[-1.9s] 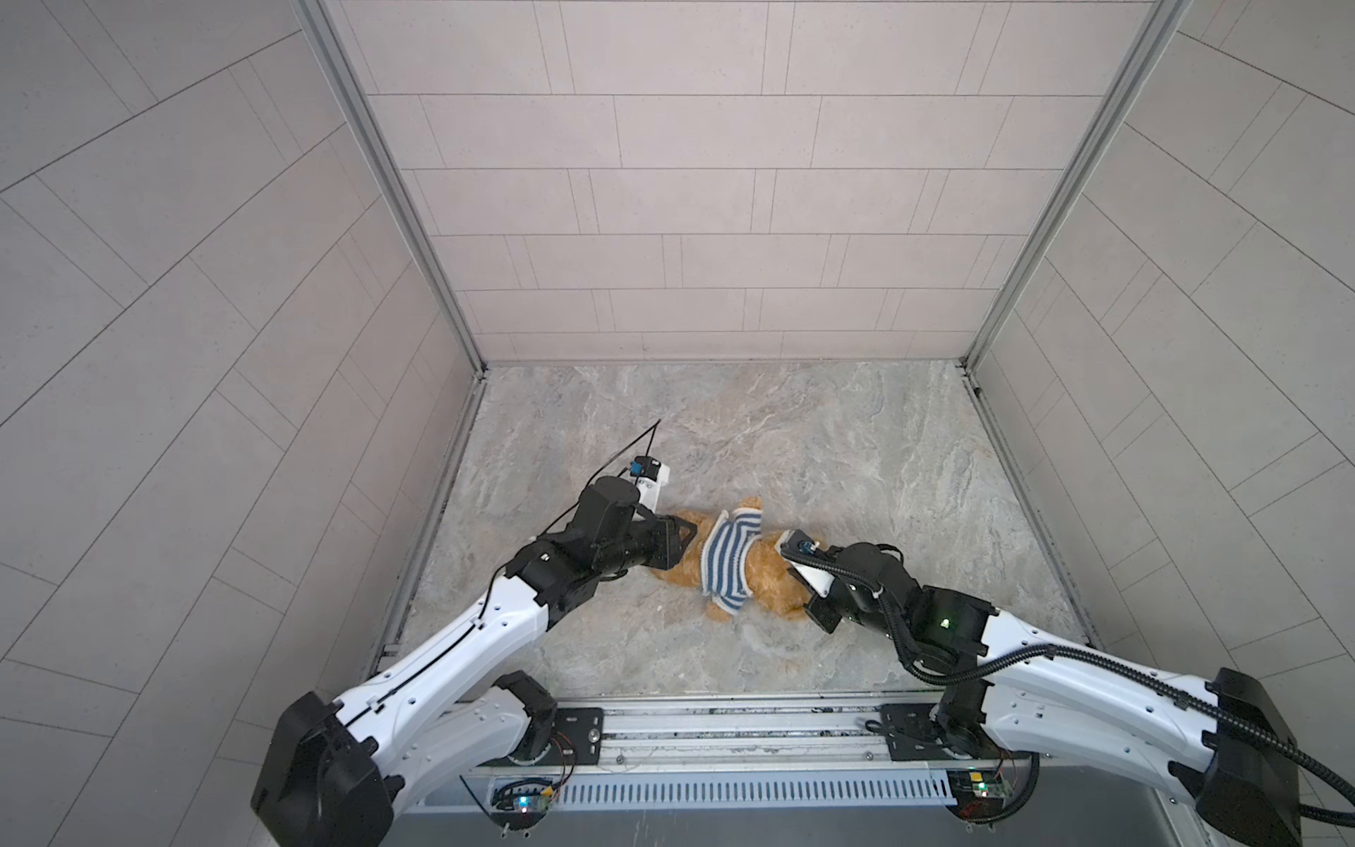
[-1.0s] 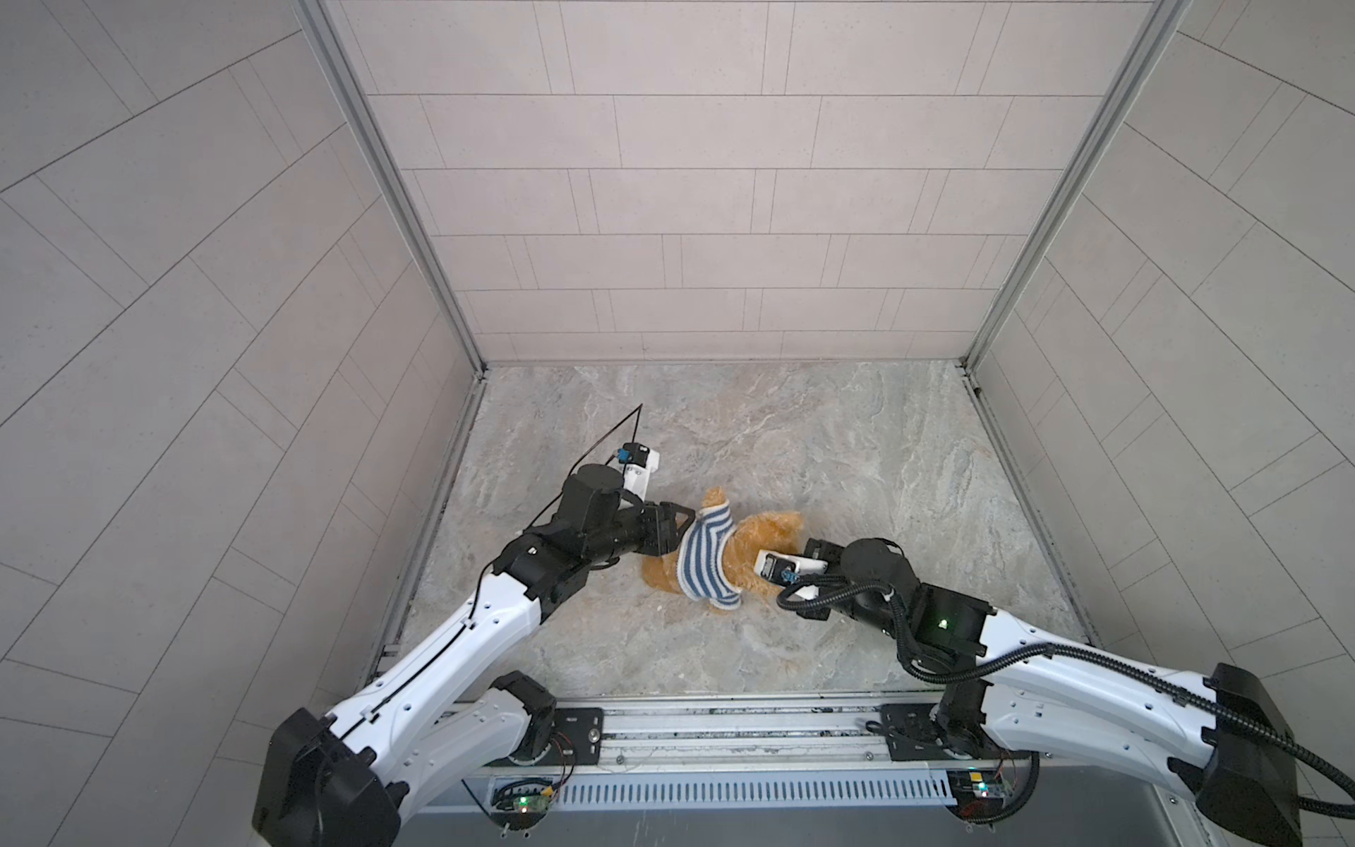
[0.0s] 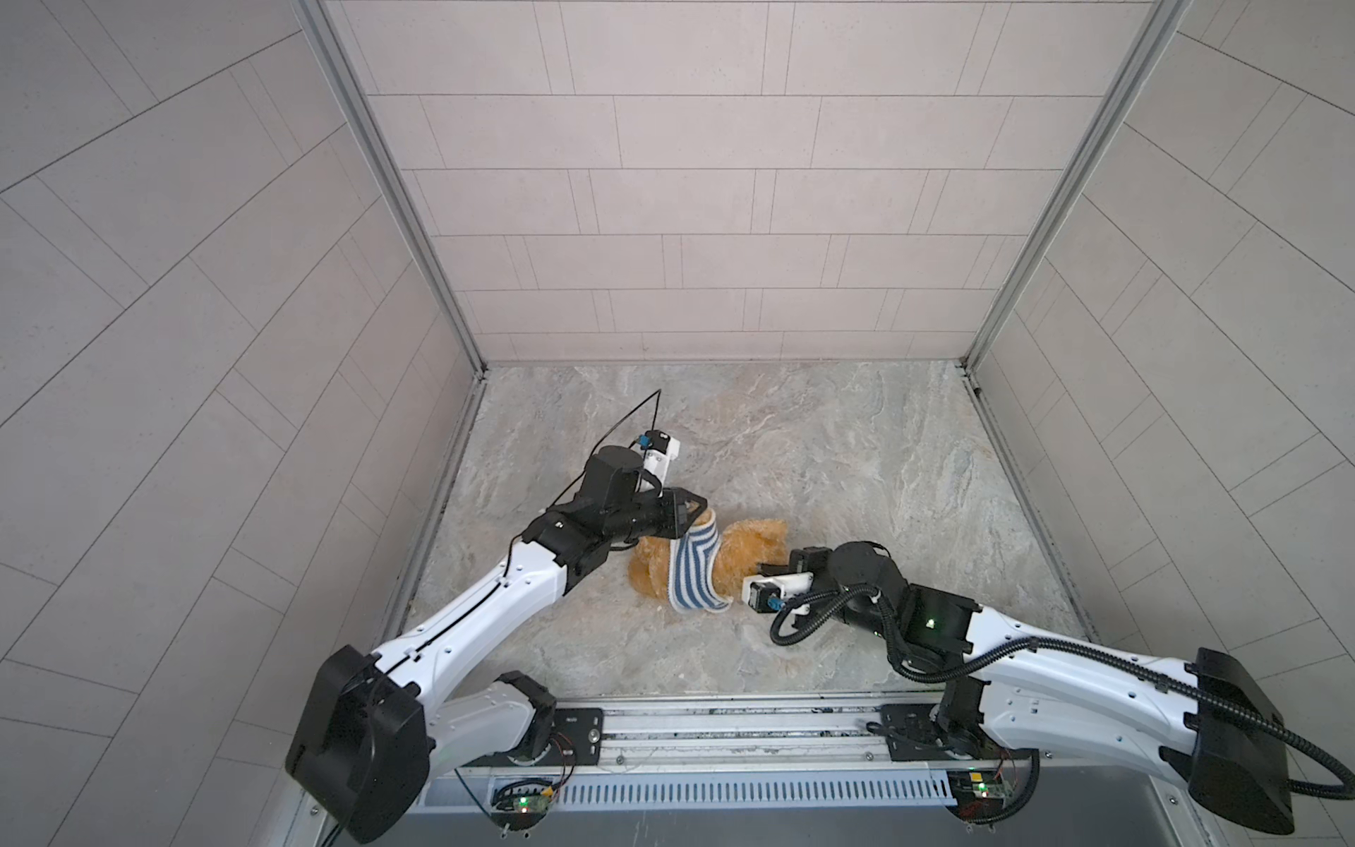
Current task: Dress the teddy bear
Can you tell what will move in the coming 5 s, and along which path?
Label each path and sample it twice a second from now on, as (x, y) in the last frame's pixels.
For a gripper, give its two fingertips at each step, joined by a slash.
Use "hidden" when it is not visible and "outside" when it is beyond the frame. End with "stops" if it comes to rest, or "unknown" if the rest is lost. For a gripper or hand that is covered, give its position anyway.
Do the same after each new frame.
brown teddy bear: (709, 561) (680, 508) (686, 517) (694, 531) (697, 565) (692, 572) (697, 576) (691, 582) (686, 587) (686, 587) (714, 563)
blue and white striped sweater: (697, 565) (669, 516) (676, 527) (686, 542) (694, 570) (692, 574) (697, 576) (689, 585) (684, 589) (682, 589) (709, 565)
left gripper: (709, 500)/(703, 512) (677, 460)/(673, 475) (693, 492)/(691, 512) (711, 529)/(711, 555) (707, 587)/(705, 606) (707, 601)/(705, 618) (716, 591)/(711, 608) (702, 583)/(698, 605) (692, 580)/(688, 603) (690, 580)/(684, 603) (680, 567)/(675, 582)
right gripper: (758, 563)/(760, 593) (768, 545)/(770, 579) (779, 534)/(791, 572) (790, 523)/(813, 565) (771, 538)/(798, 574) (758, 548)/(783, 578) (760, 574)/(779, 599) (754, 578)/(773, 602) (743, 578)/(760, 599) (743, 576)/(756, 591) (764, 557)/(781, 572)

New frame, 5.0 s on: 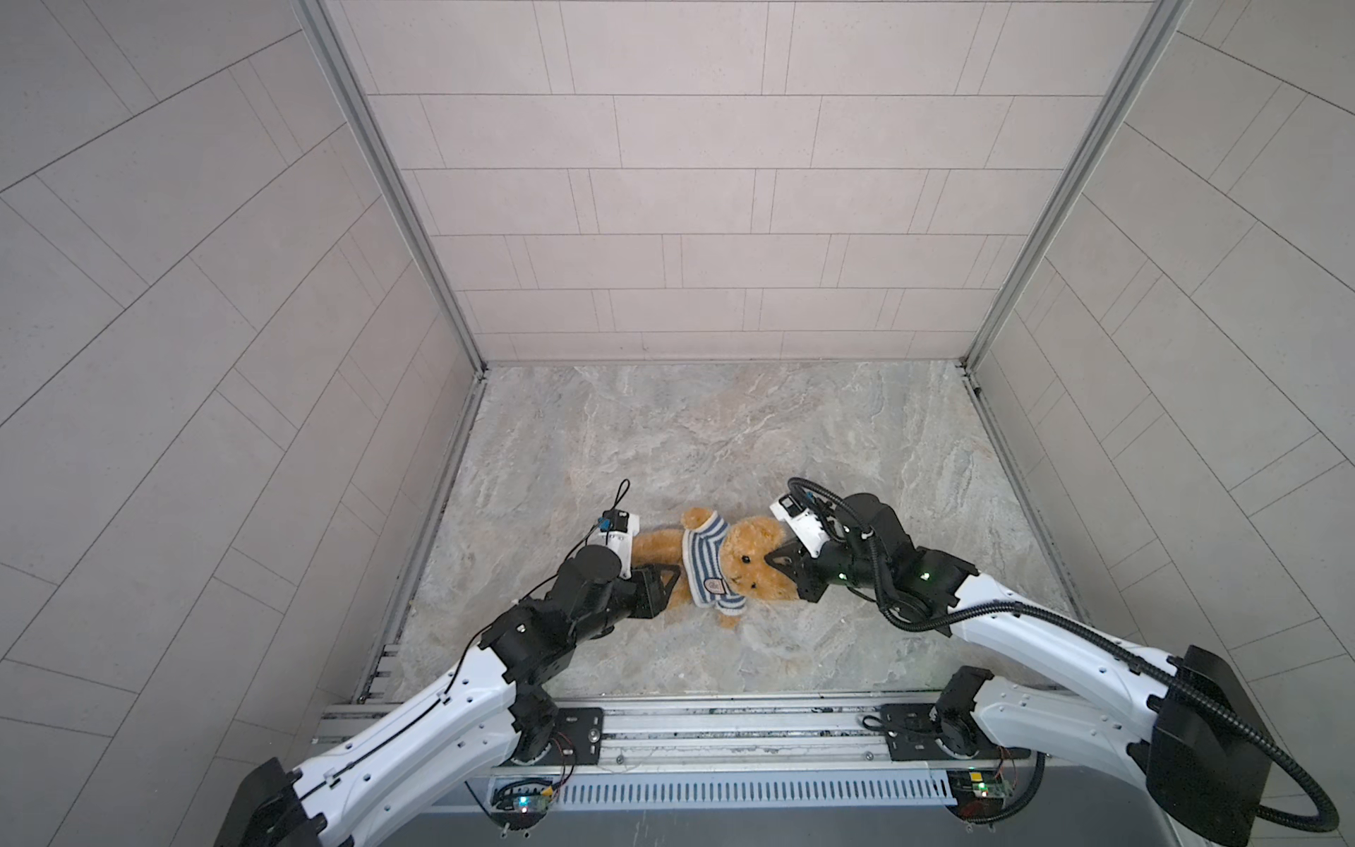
brown teddy bear: (714, 563) (714, 567) (720, 567) (724, 568) (726, 569) (728, 568) (732, 566) (735, 562) (736, 559) (728, 573) (716, 591)
blue and white striped sweater: (709, 565) (711, 569) (711, 566) (716, 567) (723, 569) (722, 568) (724, 567) (724, 562) (724, 560) (722, 575) (718, 591)
left gripper: (680, 567)/(675, 582) (694, 559)/(689, 572) (678, 548)/(674, 559) (681, 556)/(676, 568) (690, 569)/(684, 582) (704, 584)/(698, 596) (717, 592)/(711, 604) (708, 589)/(704, 602) (706, 581)/(701, 593) (709, 558)/(703, 574) (708, 535)/(700, 556)

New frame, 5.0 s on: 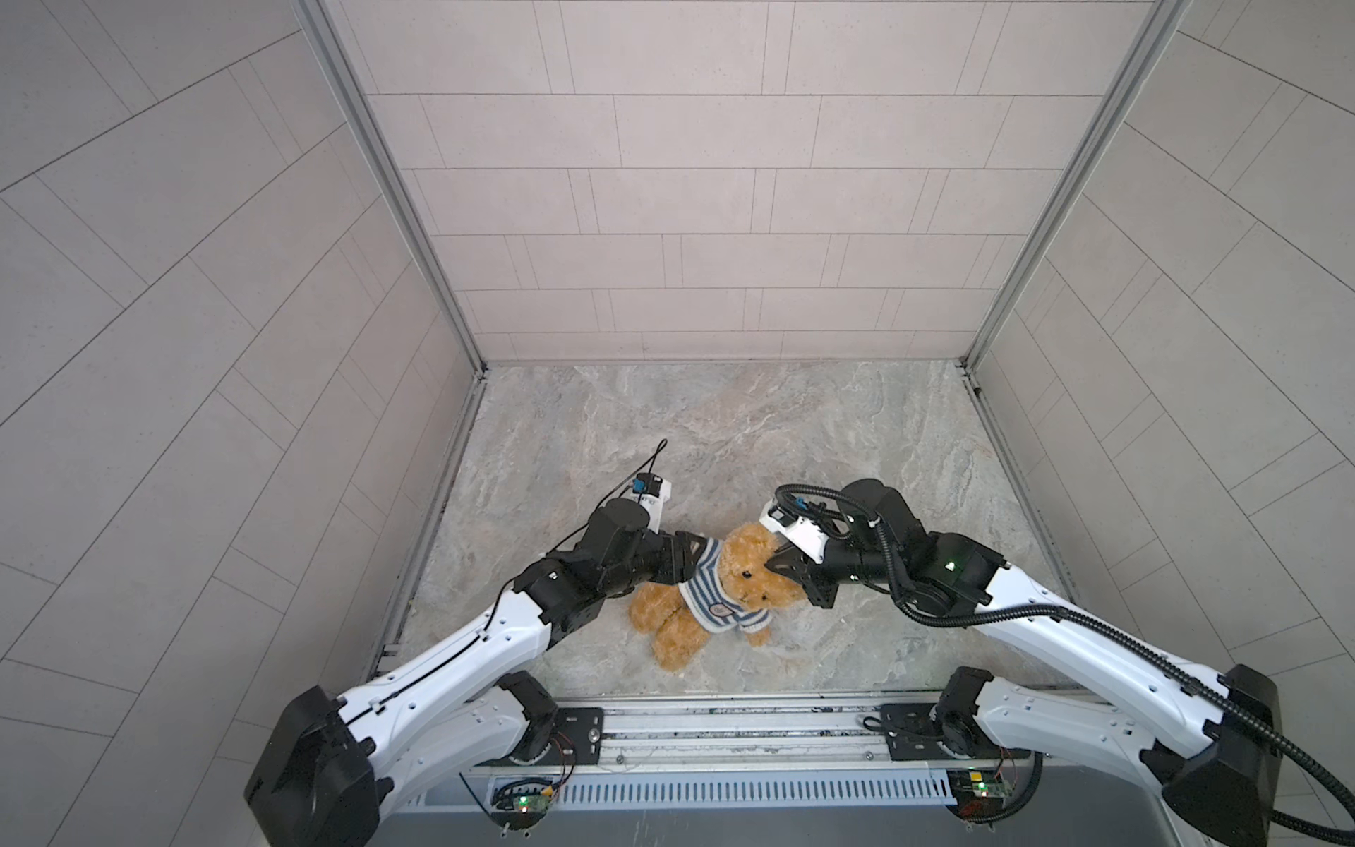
brown teddy bear: (716, 591) (711, 579) (707, 567) (704, 561) (705, 558) (707, 552) (708, 548) (711, 549) (717, 552) (740, 548) (747, 531)
blue and white striped sweater: (718, 591) (714, 579) (711, 567) (708, 561) (708, 558) (709, 552) (708, 548) (710, 549) (715, 550) (738, 542) (746, 527)
left gripper: (709, 536)/(701, 557) (693, 532)/(687, 551) (678, 529)/(672, 545) (669, 527)/(665, 542) (667, 530)/(663, 545) (664, 536)/(660, 550) (664, 542)/(660, 554) (668, 539)/(664, 552) (671, 536)/(667, 551) (663, 541)/(657, 568) (628, 526)/(612, 555)
right gripper: (764, 563)/(785, 576) (774, 556)/(780, 572) (783, 548)/(775, 568) (775, 558)/(763, 577) (760, 563)/(754, 578) (759, 542)/(757, 553) (758, 531)/(756, 542) (760, 527)/(758, 539) (768, 520)/(765, 534) (806, 520)/(817, 553) (853, 509)/(876, 546)

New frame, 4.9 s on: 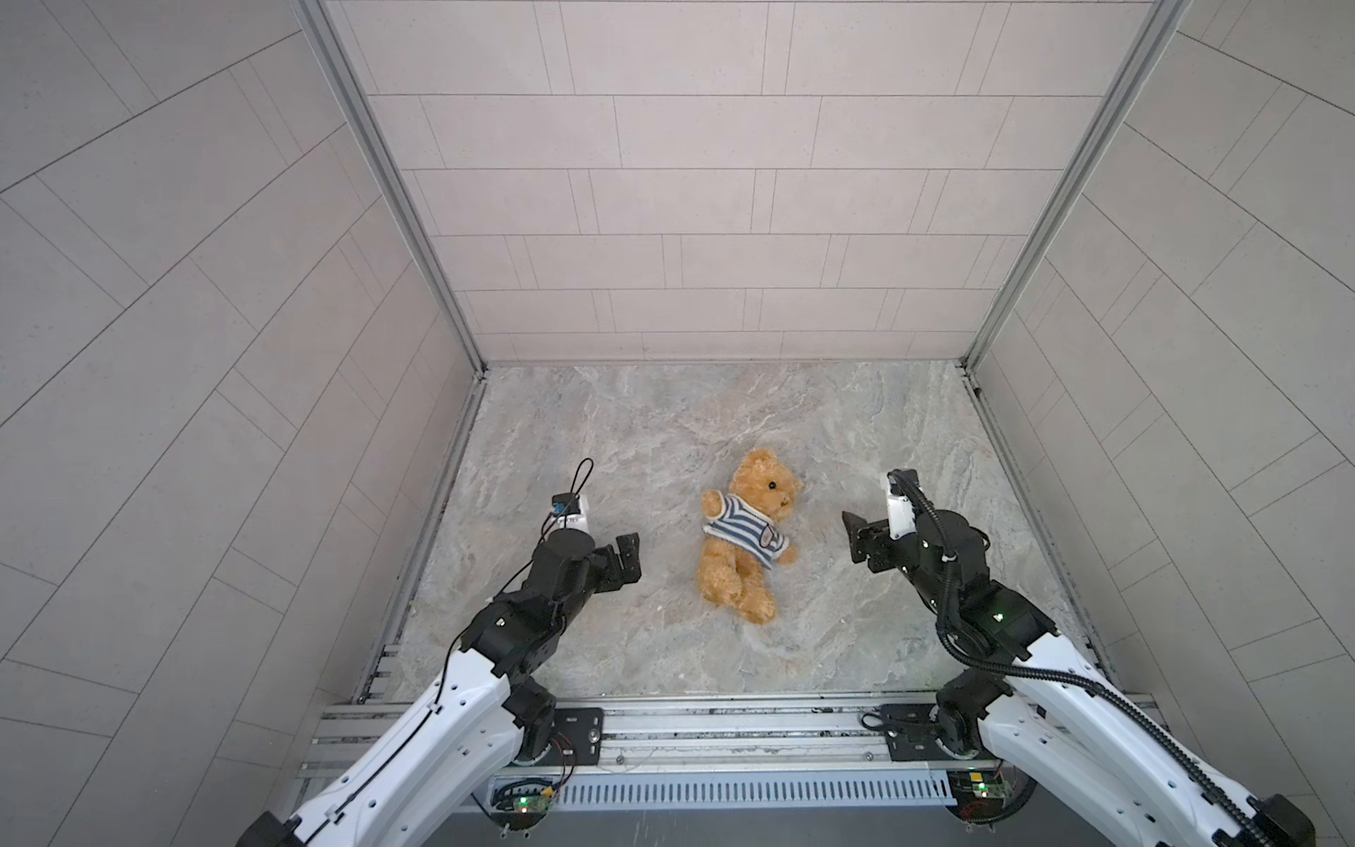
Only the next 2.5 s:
left gripper: (637, 534)/(637, 567) (602, 504)/(544, 520) (587, 503)/(513, 514) (580, 490)/(512, 502) (578, 475)/(513, 487) (578, 464)/(514, 474)
right gripper: (843, 510)/(853, 555) (880, 505)/(940, 521) (889, 502)/(957, 508) (891, 492)/(954, 496) (887, 480)/(949, 485) (881, 470)/(942, 476)

